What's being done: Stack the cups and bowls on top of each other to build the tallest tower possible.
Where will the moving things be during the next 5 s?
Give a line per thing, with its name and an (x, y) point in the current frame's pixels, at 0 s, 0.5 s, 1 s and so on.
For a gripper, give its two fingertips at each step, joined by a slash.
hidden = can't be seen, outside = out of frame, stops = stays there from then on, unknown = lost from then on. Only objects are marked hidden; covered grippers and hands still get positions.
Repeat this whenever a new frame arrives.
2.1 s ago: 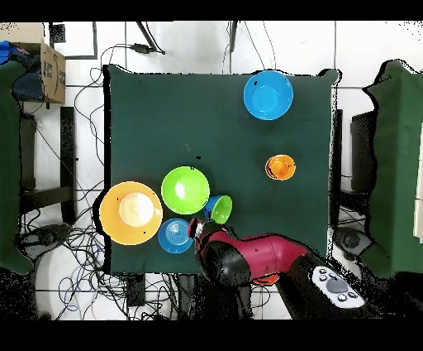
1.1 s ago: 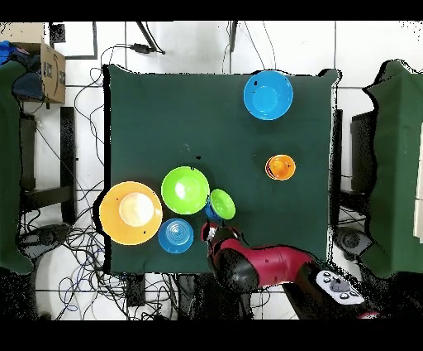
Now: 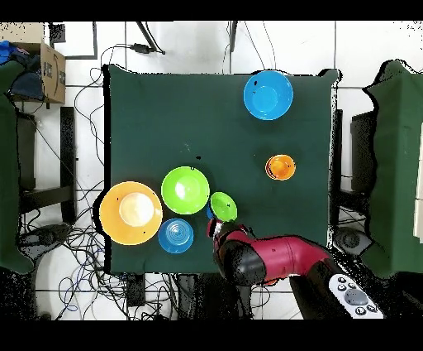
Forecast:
small green bowl: (223, 207) (224, 208) (225, 209) (225, 211) (227, 214) (234, 225) (243, 226) (263, 226) (269, 221) (271, 232) (275, 244)
small blue bowl: (219, 209) (219, 210) (220, 211) (221, 213) (222, 215) (230, 223) (239, 223) (259, 222) (265, 217) (265, 221) hidden
gripper: (217, 216)/(229, 219) (221, 214)/(234, 217) (212, 214)/(225, 216) (205, 212)/(218, 212) (209, 218)/(221, 219) (217, 230)/(220, 230) (223, 228)/(224, 228) (245, 224)/(246, 224) (250, 213)/(250, 213) (250, 228)/(251, 229) (259, 238)/(259, 238)

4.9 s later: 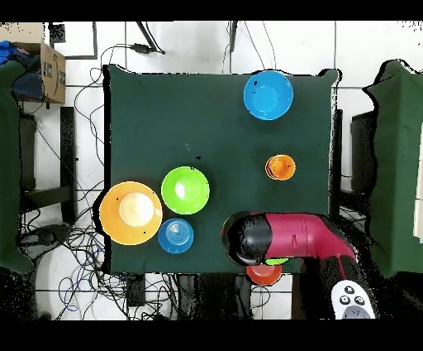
small green bowl: (274, 247) (280, 234) (287, 225) (292, 216) (291, 194) (288, 177) (287, 167) (287, 161) (287, 161) (285, 165) (285, 167)
gripper: (259, 238)/(259, 238) (264, 225)/(264, 225) (271, 218)/(272, 218) (277, 206)/(277, 207) (276, 185)/(277, 185) (272, 167)/(273, 167) (271, 158)/(272, 158) (272, 153)/(273, 154) (271, 156)/(272, 156) (270, 159)/(271, 160) (269, 161)/(270, 161)

